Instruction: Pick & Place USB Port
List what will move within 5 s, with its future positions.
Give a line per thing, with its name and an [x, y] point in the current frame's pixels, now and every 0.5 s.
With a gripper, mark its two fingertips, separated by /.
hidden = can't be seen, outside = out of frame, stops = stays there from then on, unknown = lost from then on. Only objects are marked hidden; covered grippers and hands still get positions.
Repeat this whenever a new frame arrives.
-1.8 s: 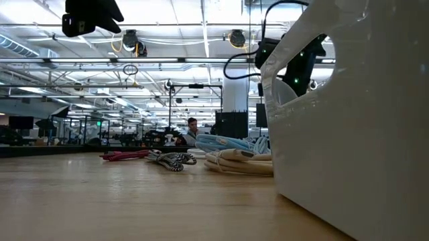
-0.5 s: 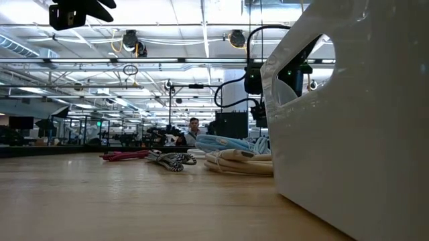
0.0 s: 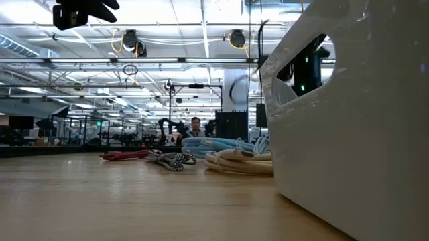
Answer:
robot's left gripper: [116, 22]/[118, 11] [120, 25]/[122, 15] [115, 23]/[116, 11] [112, 20]/[116, 8] outside outside outside outside outside [169, 6]/outside outside
robot's right gripper: [309, 149]/[310, 149] [320, 81]/[322, 82] [414, 28]/[416, 30] outside outside outside outside outside outside [228, 40]/[234, 46] [204, 81]/[208, 87]

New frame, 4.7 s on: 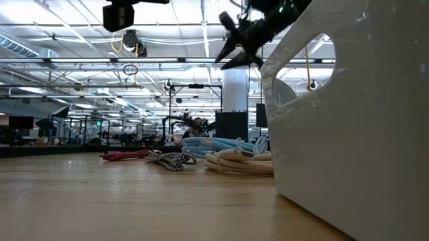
robot's left gripper: [169, 4]/outside outside [157, 2]/outside [158, 4]/outside [157, 2]/outside [158, 3]/outside outside outside [142, 65]/[148, 60] [181, 115]/[185, 112] [212, 126]/[216, 125]
robot's right gripper: [217, 65]/[222, 71] [198, 80]/[201, 85] [221, 106]/[224, 108] [239, 119]/[242, 117] [238, 131]/[242, 129] [241, 131]/[248, 129] [237, 129]/[247, 132] [235, 128]/[246, 132] [234, 128]/[244, 133] [238, 123]/[247, 129] [242, 61]/[249, 72]

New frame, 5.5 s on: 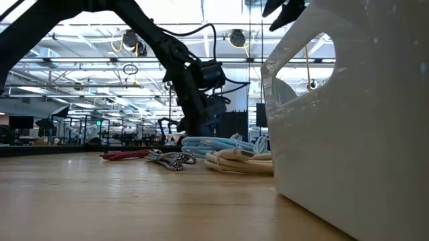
small grey cable bundle: [231, 142] [228, 143] [218, 80] [207, 18] [221, 13] [230, 14] [230, 17] hidden hidden hidden hidden
robot's left gripper: [209, 152]/[213, 151] [216, 146]/[216, 146] [217, 74]/[217, 74] [199, 17]/[199, 17] [213, 10]/[213, 10] [223, 11]/[223, 11] [222, 13]/[223, 12] outside outside outside outside
robot's right gripper: [264, 22]/[271, 34] [265, 28]/[273, 39] [243, 40]/[252, 54] [228, 12]/[231, 30] [227, 8]/[229, 27] [227, 12]/[229, 29] [228, 20]/[228, 23] outside outside outside outside

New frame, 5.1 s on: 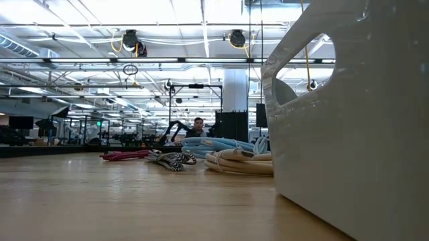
robot's left gripper: outside outside [162, 19]/[168, 15] [151, 72]/[156, 71] [160, 126]/[169, 125] [177, 137]/[198, 131] [192, 148]/[211, 144] [182, 151]/[201, 153] [177, 145]/[195, 148] [177, 141]/[194, 144] [165, 153]/[184, 155]
robot's right gripper: outside outside outside outside outside/[255, 1] [259, 1]/[264, 15] [265, 5]/[270, 17] outside/[278, 9] stops

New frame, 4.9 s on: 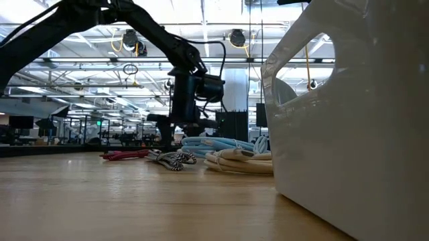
white plastic bin: [354, 117] [354, 117] [354, 117] [354, 117] [354, 117] [354, 117] [354, 117] [354, 117] [356, 118] [360, 119] [363, 120]
white coiled cable: [203, 153] [202, 136] [200, 119] [203, 82] [208, 40] [212, 38] [211, 23] [210, 7] hidden hidden hidden
robot's left gripper: [166, 150]/[184, 153] [172, 157]/[179, 158] [176, 140]/[178, 140] [181, 72]/[183, 71] [185, 56]/[187, 54] [190, 53]/[192, 51] [194, 49]/[196, 47] [169, 36]/[176, 31] [164, 12]/[171, 5] [160, 16]/[167, 10] [159, 17]/[166, 11]
robot's right gripper: outside/[278, 7] outside/[278, 7] outside/[278, 8] [261, 29]/[267, 42] [243, 23]/[248, 39] [234, 14]/[240, 38] [224, 15]/[227, 33] outside outside outside outside

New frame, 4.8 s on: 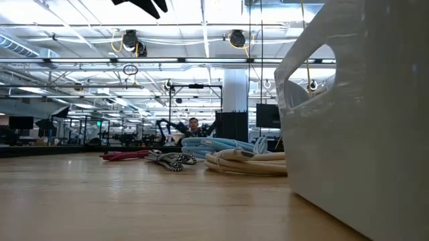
robot's left gripper: [159, 17]/[166, 11] [156, 18]/[163, 12] [156, 18]/[163, 13] [156, 17]/[163, 11] [156, 17]/[163, 11] [156, 17]/[163, 11] [156, 18]/[163, 13] [156, 18]/[163, 13] [156, 18]/[163, 13] [157, 21]/[165, 15] [170, 49]/[181, 43]

